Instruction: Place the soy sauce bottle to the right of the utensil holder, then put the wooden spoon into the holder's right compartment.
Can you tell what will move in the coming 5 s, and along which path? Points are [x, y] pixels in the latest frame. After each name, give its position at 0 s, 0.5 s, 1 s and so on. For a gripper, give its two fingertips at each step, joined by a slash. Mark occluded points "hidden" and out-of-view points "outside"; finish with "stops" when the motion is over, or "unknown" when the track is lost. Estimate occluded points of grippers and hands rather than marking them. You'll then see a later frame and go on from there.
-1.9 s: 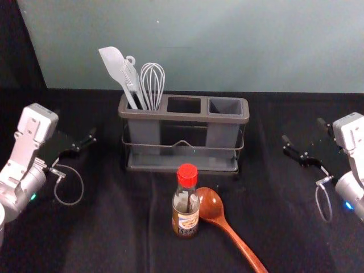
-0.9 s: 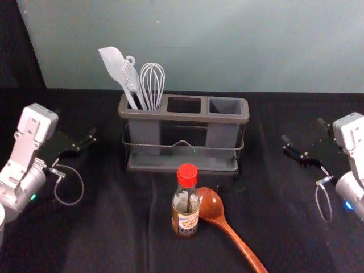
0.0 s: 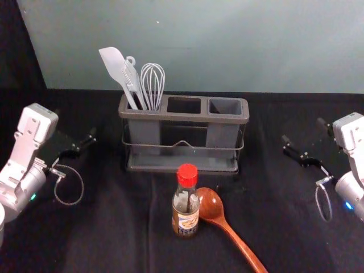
soy sauce bottle with red cap: [186, 202] [186, 202] [186, 202] [186, 202] [186, 202] [186, 202] [186, 202] [186, 202] [184, 205] [185, 205] [195, 184]
robot's right gripper: [284, 139]/[317, 122] [290, 132]/[324, 115] [302, 140]/[337, 121] [268, 184]/[293, 155] [213, 192]/[234, 159] [180, 197]/[200, 162] [169, 196]/[190, 162] [170, 192]/[188, 165] [176, 185]/[184, 172] [176, 185]/[184, 171] [188, 166]/[198, 150]

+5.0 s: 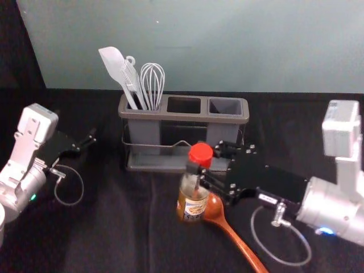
soy sauce bottle with red cap: [195, 184] [229, 170] [265, 157] [288, 145] [280, 139] [272, 132] [267, 133] [267, 137] stops
robot's right gripper: [188, 166]/[198, 150] [223, 149]/[233, 133] [273, 131]/[284, 119] [290, 121]/[301, 110] [282, 107]/[293, 99] [270, 105]/[281, 97] [265, 110]/[275, 102] [265, 115]/[275, 107] [264, 115]/[276, 106] [258, 119]/[282, 102] [259, 118]/[285, 98]

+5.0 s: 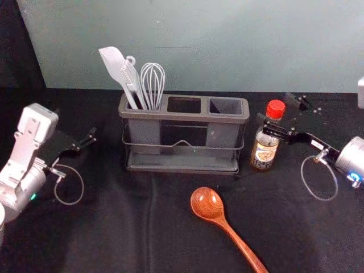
robot's right gripper: [259, 118]/[285, 98] [265, 105]/[294, 80] [246, 138]/[273, 106] [202, 187]/[229, 158] [192, 209]/[219, 186] [193, 213]/[221, 191] [190, 217]/[217, 194] [190, 217]/[217, 194] [189, 216]/[215, 193] stops

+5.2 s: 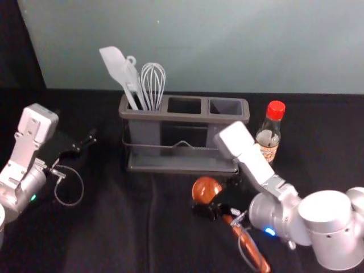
wooden spoon: [225, 217] [227, 159] [229, 102] [227, 55] [208, 49] [211, 48] [211, 49] [210, 51] [209, 53] [216, 60] [221, 70]
robot's right gripper: [193, 203]/[216, 184] [195, 151]/[223, 131] [196, 74]/[232, 50] [192, 21]/outside [171, 22]/[206, 2] [180, 24]/[213, 5] [182, 23]/[215, 4] [181, 23]/[212, 5] [179, 32]/[209, 14] [189, 37]/[220, 19] [198, 49]/[230, 30]

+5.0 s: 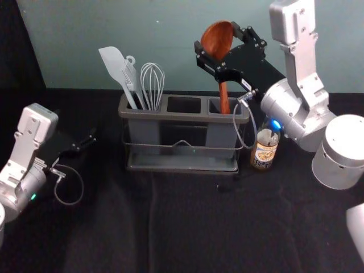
wooden spoon: [221, 70] [224, 84] [221, 96] [217, 102] stops
robot's right gripper: [198, 49]/[230, 30] [203, 63]/[234, 47] [200, 76]/[231, 61] [198, 77]/[233, 59] [201, 72]/[238, 52] [220, 71]/[261, 49] [236, 102]/[279, 81] [248, 143]/[287, 130] [259, 167]/[298, 154] [258, 173]/[296, 160] [258, 172]/[296, 160]

